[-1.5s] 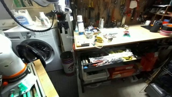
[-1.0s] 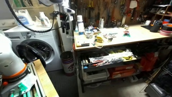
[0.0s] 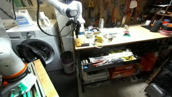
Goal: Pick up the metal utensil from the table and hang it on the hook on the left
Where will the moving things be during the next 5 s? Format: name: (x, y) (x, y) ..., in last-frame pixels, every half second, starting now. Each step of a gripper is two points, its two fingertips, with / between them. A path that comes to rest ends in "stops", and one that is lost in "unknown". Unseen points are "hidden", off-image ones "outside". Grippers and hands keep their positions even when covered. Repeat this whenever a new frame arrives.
gripper: (77, 38)/(78, 35) (79, 39)/(81, 36) (80, 40)/(81, 38) (81, 39)/(81, 39) (81, 40)/(82, 37) (82, 39)/(82, 39) (81, 40)/(82, 38) (81, 40)/(82, 38) (82, 39)/(82, 39) (82, 39)/(82, 39) (80, 37)/(80, 36)

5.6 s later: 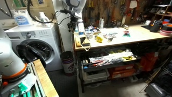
long wire-handled metal utensil: (74, 36) (73, 34) (70, 29) (68, 25) (66, 23) (64, 22) (62, 21) (62, 21) (62, 21) (62, 18) (63, 17)
gripper: (70, 32)/(70, 32) (69, 30)/(69, 30) (67, 26)/(68, 26) (66, 20)/(66, 20) (65, 19)/(65, 19) (64, 17)/(64, 17) (63, 16)/(64, 16) (64, 18)/(64, 18) (64, 17)/(64, 17) (62, 12)/(63, 12) (62, 11)/(62, 11)

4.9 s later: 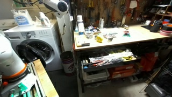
long wire-handled metal utensil: (63, 17) (63, 18) (64, 18) (65, 18) (65, 17) (66, 18) (66, 18) (66, 19) (67, 19) (69, 19) (70, 18)
gripper: (62, 11)/(62, 11) (62, 12)/(62, 12) (62, 13)/(63, 13) (64, 12)/(64, 12) (66, 11)/(66, 11) (66, 14)/(66, 14) (67, 14)/(67, 14) (67, 15)/(67, 15) (66, 16)/(68, 16) (63, 18)/(69, 19) (60, 22)/(68, 22)

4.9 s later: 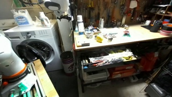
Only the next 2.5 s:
gripper: (61, 21)/(68, 22) (56, 20)/(65, 20) (50, 14)/(59, 12) (50, 9)/(57, 6) (52, 5)/(56, 3) (55, 2)/(55, 0)

